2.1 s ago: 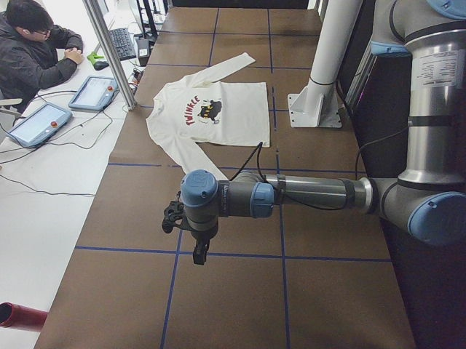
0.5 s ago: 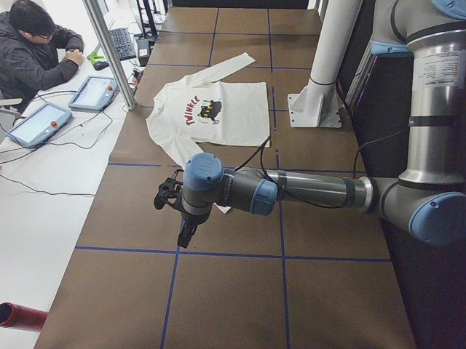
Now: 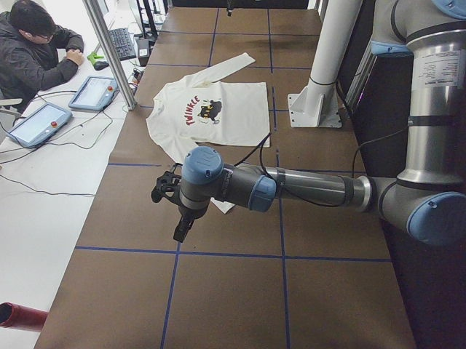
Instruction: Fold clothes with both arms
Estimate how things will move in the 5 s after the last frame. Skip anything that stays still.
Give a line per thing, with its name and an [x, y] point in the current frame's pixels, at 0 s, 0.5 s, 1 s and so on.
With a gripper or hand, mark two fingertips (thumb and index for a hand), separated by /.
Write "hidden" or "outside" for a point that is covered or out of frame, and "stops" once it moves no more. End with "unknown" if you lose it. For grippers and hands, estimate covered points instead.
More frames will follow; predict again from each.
green plastic tool: [95, 57] [95, 57] [95, 57] [95, 57] [95, 57] [95, 57] [92, 55] [87, 52] stops
hand on the left: [77, 50]/[82, 53] [77, 51]/[82, 54] [78, 52]/[83, 55] [78, 53]/[84, 56] [80, 54]/[85, 57] [83, 54]/[87, 58] [84, 55]/[88, 59] stops
hand on the right: [71, 51]/[76, 55] [71, 51]/[76, 55] [71, 51]/[72, 56] [70, 52]/[66, 58] [78, 52]/[77, 56] [89, 52]/[95, 54] [89, 51]/[96, 53] [86, 48]/[93, 52] stops
robot's right gripper: [229, 16]/[228, 12] [239, 36]/[239, 33] [245, 51]/[246, 48] [246, 54]/[247, 51] [245, 56]/[245, 53] [244, 55]/[244, 54] [243, 52]/[243, 52] [227, 47]/[227, 47] [206, 44]/[206, 44] [185, 47]/[185, 47] [185, 85]/[185, 85]

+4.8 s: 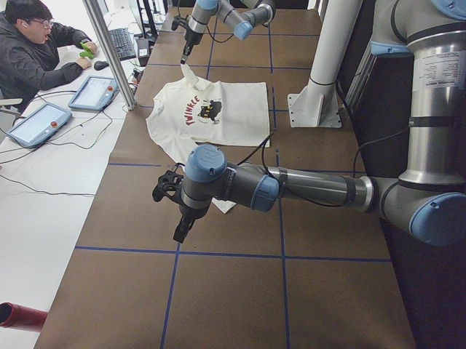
robot's left gripper: [182, 238]/[195, 213] [183, 239]/[197, 215] [184, 239]/[197, 215] [175, 234]/[190, 211] [156, 191]/[177, 175] [185, 181]/[203, 166] [211, 192]/[225, 176] [230, 196]/[241, 182] [237, 201]/[247, 187] [236, 202]/[245, 191] [238, 201]/[242, 196]
robot's right gripper: [183, 67]/[183, 67] [186, 101]/[186, 101] [183, 107]/[184, 106] [174, 105]/[182, 98] [175, 79]/[181, 70] [187, 48]/[188, 40] [208, 25]/[205, 18] [222, 14]/[219, 8] stops

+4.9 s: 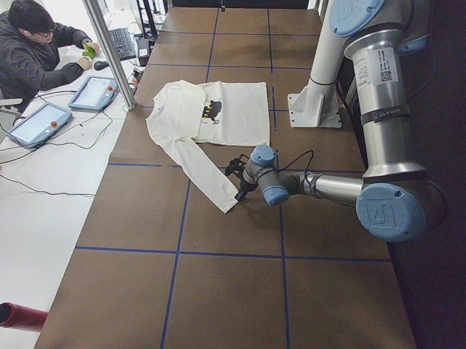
cream long-sleeve shirt: [203, 125] [203, 123] [203, 120] [204, 118] [205, 115] stops
green plastic tool: [89, 49] [91, 49] [93, 50] [94, 50] [95, 51] [96, 53] stops
robot's left gripper: [237, 201]/[243, 195] [237, 192]/[237, 192] [202, 165]/[203, 165] [173, 120]/[173, 119] [166, 80]/[166, 80] [191, 80]/[191, 79] [201, 82]/[201, 81] [201, 77]/[202, 76] [200, 75]/[205, 67] [183, 82]/[192, 72] [163, 100]/[177, 92]
robot's right gripper: [223, 12]/[220, 6] [223, 13]/[221, 6] [223, 13]/[221, 6] [224, 12]/[221, 6] [223, 11]/[221, 5] [223, 11]/[221, 5] [223, 11]/[221, 4] [223, 11]/[221, 4] [221, 11]/[219, 4] [214, 20]/[211, 15] [203, 47]/[202, 40]

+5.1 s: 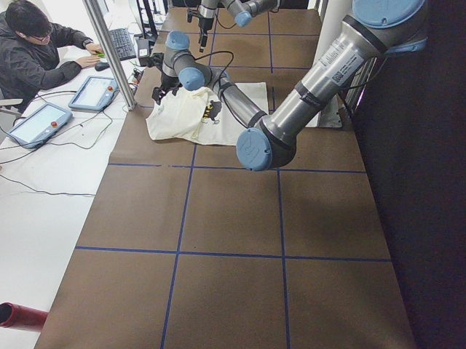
robot's left gripper: [160, 103]/[175, 95] [145, 120]/[163, 113] [143, 123]/[161, 115] [144, 123]/[161, 114] [145, 124]/[162, 115] [146, 122]/[163, 112] [155, 124]/[171, 113] [193, 122]/[202, 109] [230, 124]/[234, 108] [254, 133]/[253, 123] [259, 143]/[258, 134]
robot's right gripper: [202, 51]/[201, 43] [194, 78]/[194, 68] [193, 94]/[193, 81] [196, 96]/[194, 83] [198, 93]/[194, 79] [193, 76]/[188, 63] [196, 69]/[191, 57] [216, 62]/[215, 53] [241, 59]/[244, 53] [254, 63]/[257, 59] [255, 64]/[258, 60]

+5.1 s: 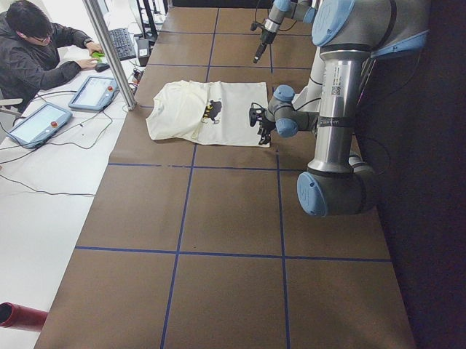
robot's left gripper: [260, 144]/[259, 135] [263, 146]/[262, 138] [264, 147]/[264, 140] [266, 147]/[265, 141] [266, 144]/[266, 144] [266, 140]/[266, 140] [266, 134]/[266, 133] stops
robot's right gripper: [255, 64]/[258, 60] [255, 64]/[258, 60] [255, 64]/[258, 60] [255, 64]/[258, 60] [255, 64]/[258, 60] [258, 68]/[262, 65] [263, 76]/[265, 74] [263, 82]/[266, 79] stops

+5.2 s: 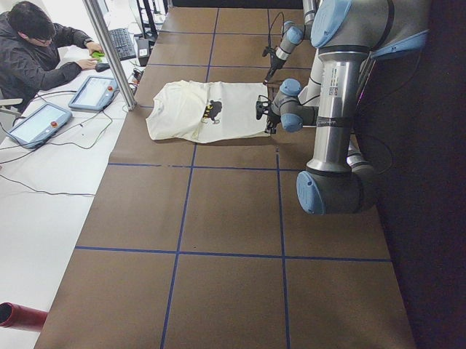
robot's left gripper: [266, 132]/[266, 132] [266, 132]/[266, 132] [270, 123]/[270, 123] [280, 100]/[280, 99] [264, 94]/[264, 94] [229, 99]/[229, 99] [208, 110]/[208, 110] [196, 128]/[196, 127] [195, 131]/[195, 131] [195, 129]/[197, 122] [214, 131]/[219, 117]
robot's right gripper: [264, 85]/[266, 82] [265, 84]/[265, 84] [263, 75]/[263, 75] [272, 47]/[272, 47] [263, 42]/[263, 42] [237, 44]/[237, 44] [215, 53]/[215, 53] [205, 68]/[205, 68] [203, 74]/[204, 74] [203, 75]/[206, 70] [201, 68]/[204, 60]

